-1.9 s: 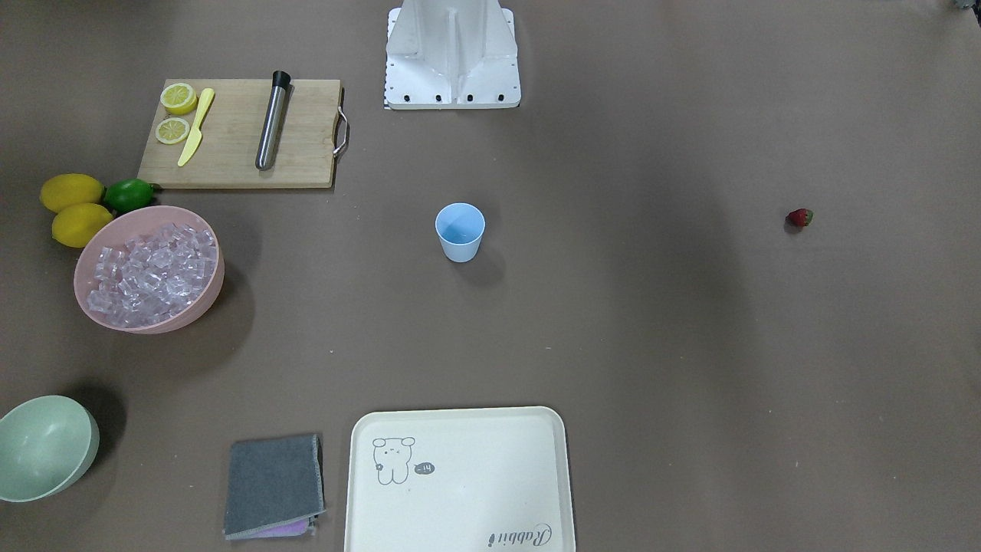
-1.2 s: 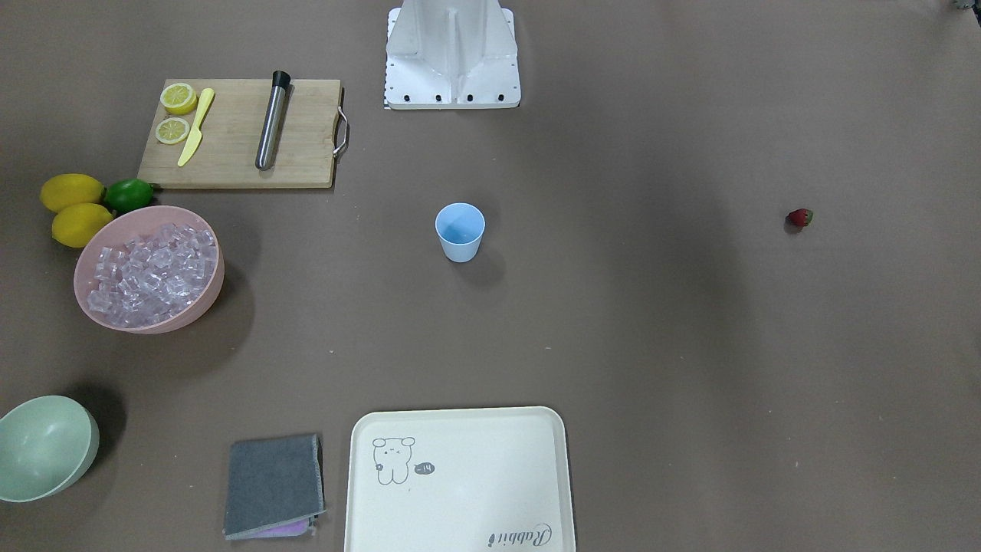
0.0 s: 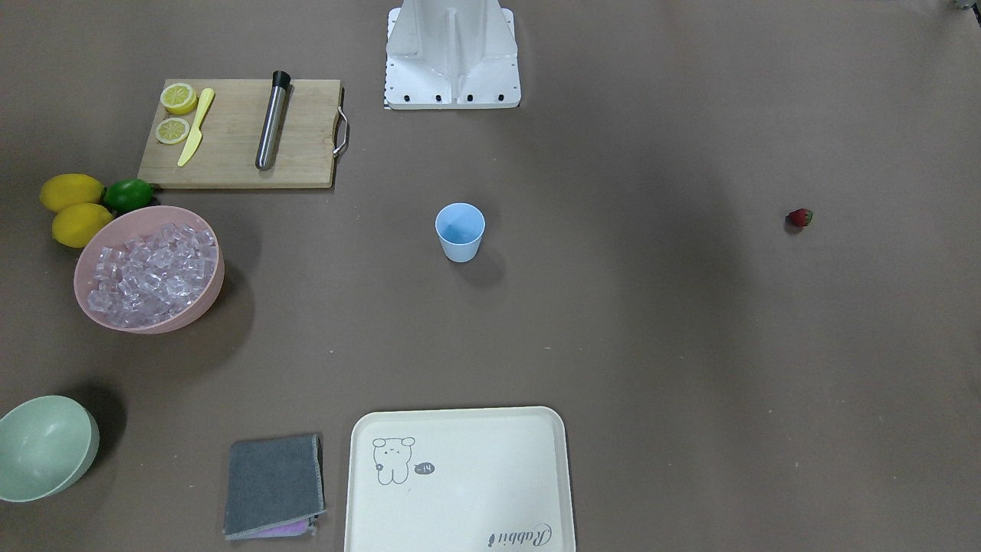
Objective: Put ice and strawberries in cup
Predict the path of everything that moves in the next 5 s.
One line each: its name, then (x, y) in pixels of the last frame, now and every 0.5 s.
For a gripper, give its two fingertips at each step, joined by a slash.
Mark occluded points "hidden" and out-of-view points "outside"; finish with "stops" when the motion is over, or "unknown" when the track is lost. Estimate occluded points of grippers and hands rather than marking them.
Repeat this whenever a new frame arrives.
robot's right gripper: outside outside outside (103, 253)/(36, 264) (170, 261)/(108, 266) (197, 266)/(137, 269) (185, 272)/(131, 274) (177, 282)/(123, 281) (178, 283)/(127, 283) (184, 282)/(135, 282) (188, 281)/(145, 280)

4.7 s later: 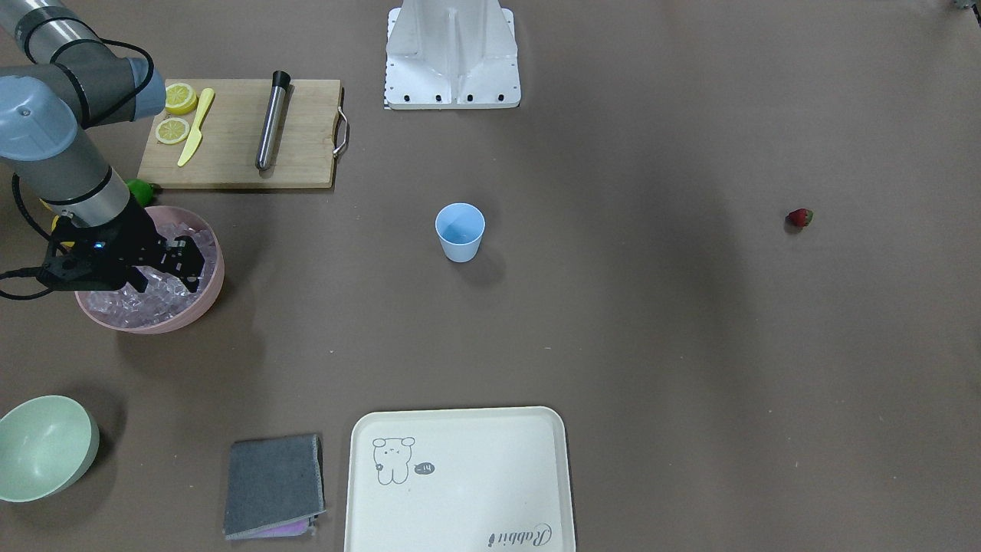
clear ice cube: (167, 287) (163, 287) (158, 287) (175, 281) (255, 260) (335, 239) (404, 222) (429, 221) (453, 220) hidden hidden
robot's right gripper: (188, 281)/(139, 280) (183, 282)/(151, 282) (172, 284)/(157, 284) (163, 283)/(148, 284) (239, 279)/(223, 283) (346, 247)/(331, 253) (421, 217)/(407, 224) (458, 221)/(445, 228) (468, 217)/(455, 224) (474, 203)/(438, 226) (415, 215)/(363, 249)

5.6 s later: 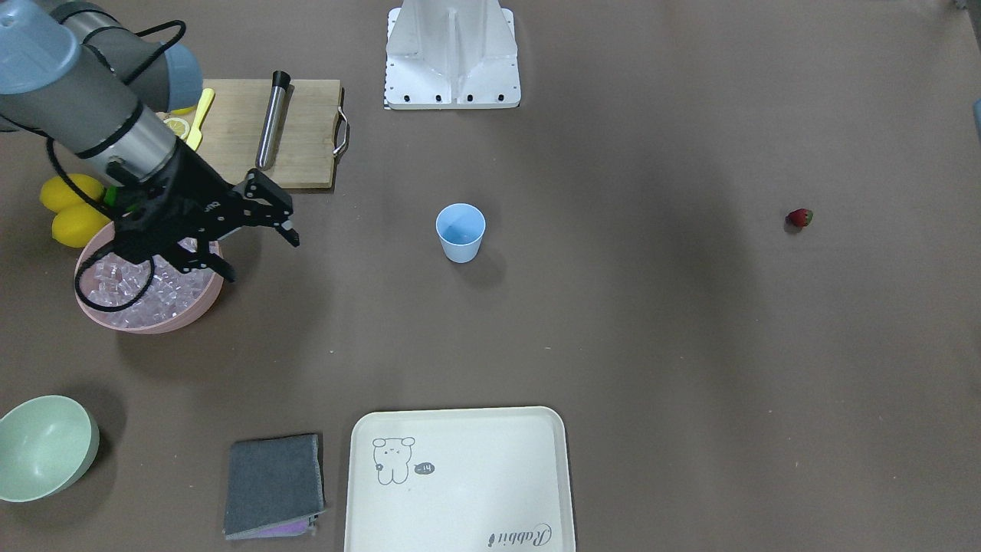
clear ice cube: (150, 282) (150, 282) (150, 282) (150, 282) (150, 282) (152, 282) (155, 280) (156, 278) (157, 276) (194, 267) (272, 250)
robot's left gripper: outside outside outside outside outside outside outside outside outside outside outside/(974, 318)
robot's right gripper: (271, 236)/(211, 268) (168, 229)/(107, 251) (129, 239)/(71, 248) (155, 257)/(101, 260) (169, 266)/(115, 268) (178, 273)/(129, 274) (173, 278)/(136, 278) (157, 279)/(137, 280) (147, 273)/(127, 274) (202, 273)/(181, 278) (301, 257)/(281, 265)

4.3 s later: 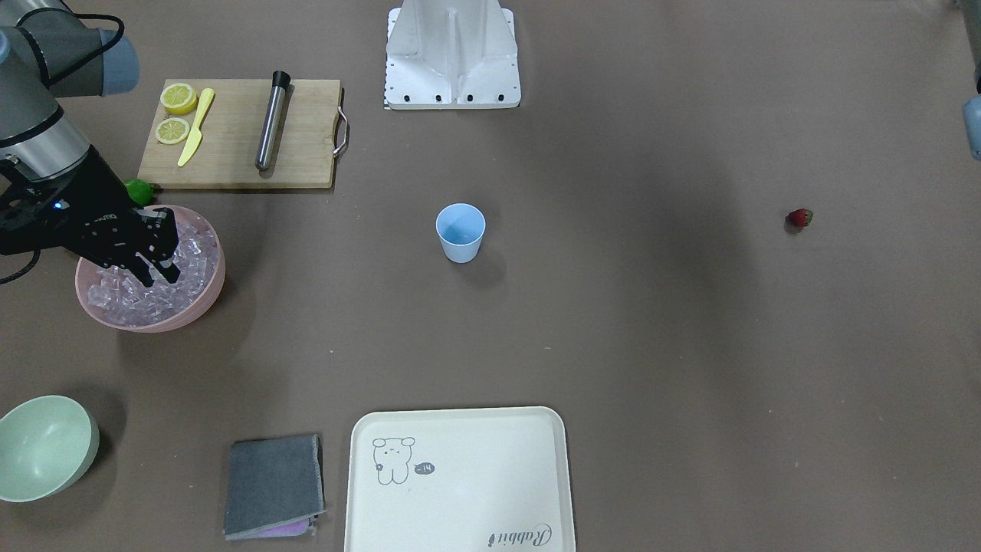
clear ice cube: (158, 274) (236, 258) (315, 241) (381, 227) (410, 220) (439, 213) (451, 220) (457, 231) stops
robot's left gripper: outside outside outside/(959, 318) outside/(955, 319) outside/(952, 316) outside/(949, 314) outside/(945, 312) stops
robot's right gripper: (169, 272)/(149, 275) (255, 267)/(234, 273) (344, 245)/(324, 254) (399, 223)/(380, 232) (433, 206)/(416, 216) (450, 207)/(433, 217) (470, 215)/(453, 226) (476, 216)/(453, 231) (473, 206)/(424, 239) (402, 221)/(349, 255) (278, 228)/(220, 261)

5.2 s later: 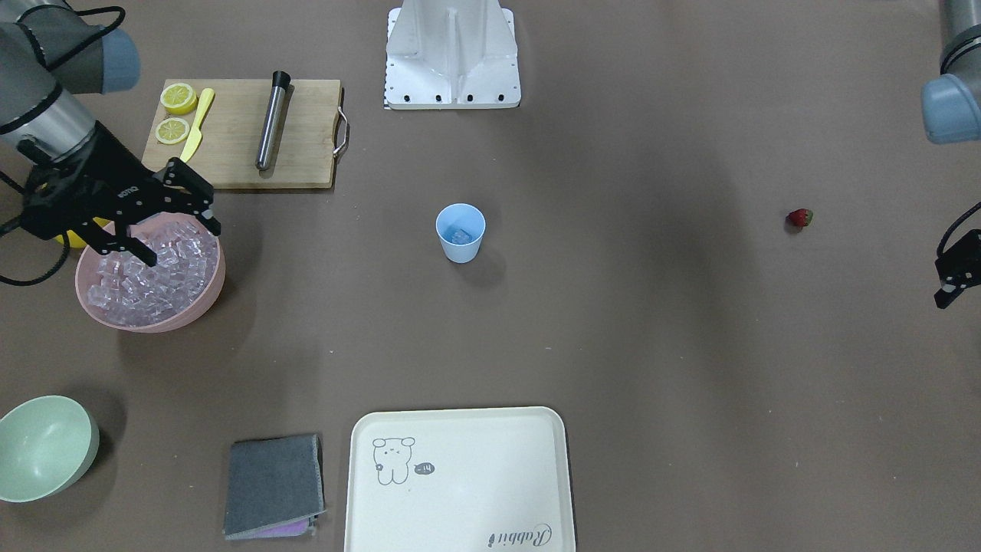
clear ice cube: (164, 259) (164, 259) (164, 259) (164, 259) (164, 259) (163, 260) (161, 261) (149, 270) (135, 280) (208, 277) (293, 258)
robot's left gripper: outside/(941, 305) outside/(939, 294) outside/(939, 293) outside/(940, 291) outside/(943, 291) outside/(955, 297) outside/(956, 297) outside/(954, 297) outside/(944, 296) outside/(929, 293) outside/(914, 289)
robot's right gripper: (217, 226)/(157, 255) (151, 226)/(93, 245) (158, 237)/(110, 250) (172, 240)/(126, 251) (177, 248)/(131, 257) (177, 250)/(140, 258) (169, 254)/(152, 258) (139, 262)/(121, 267) (148, 277)/(128, 284) (222, 274)/(202, 284) (310, 252)/(292, 264)

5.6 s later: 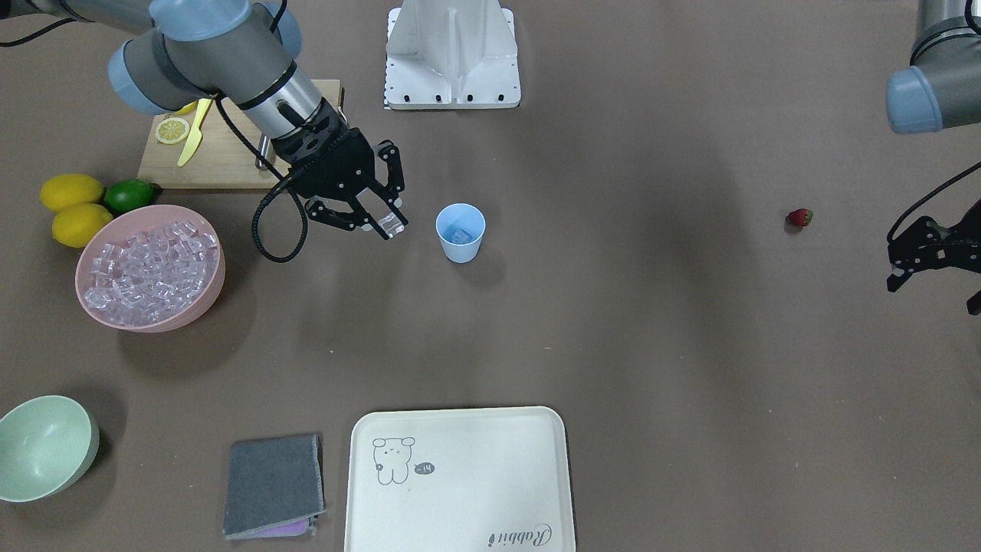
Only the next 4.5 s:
clear ice cube: (391, 225) (419, 219) (446, 213) (457, 223) (461, 235) stops
robot's left gripper: (967, 310)/(893, 289) (959, 309)/(886, 288) (947, 307)/(875, 287) (943, 307)/(872, 287) (942, 305)/(872, 285) (943, 302)/(873, 282) (935, 294)/(869, 275) (933, 289)/(867, 270) (934, 278)/(871, 261) (911, 257)/(855, 240)
robot's right gripper: (399, 220)/(384, 232) (447, 199)/(432, 212) (465, 211)/(451, 223) (474, 212)/(460, 224) (481, 196)/(449, 223) (454, 192)/(408, 232) (347, 234)/(294, 277) (157, 272)/(90, 317) (40, 277)/outside (7, 268)/outside

